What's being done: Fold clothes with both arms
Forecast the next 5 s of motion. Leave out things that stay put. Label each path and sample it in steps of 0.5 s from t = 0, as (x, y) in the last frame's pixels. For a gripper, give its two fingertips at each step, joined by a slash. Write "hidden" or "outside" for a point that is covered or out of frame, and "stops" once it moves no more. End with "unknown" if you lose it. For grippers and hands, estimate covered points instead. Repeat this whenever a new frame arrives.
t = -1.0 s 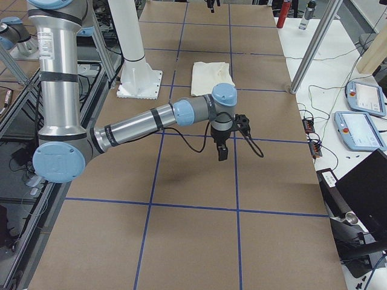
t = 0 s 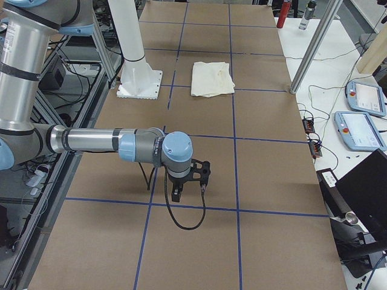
robot's right gripper: (181, 176)/(177, 197) (180, 176)/(176, 197) (179, 178)/(175, 199) (177, 183)/(174, 205) (177, 184)/(175, 206) (177, 183)/(176, 204) (177, 183)/(176, 205) (175, 184)/(173, 206) (172, 186)/(170, 207) (170, 187)/(167, 209) (169, 187)/(166, 209)

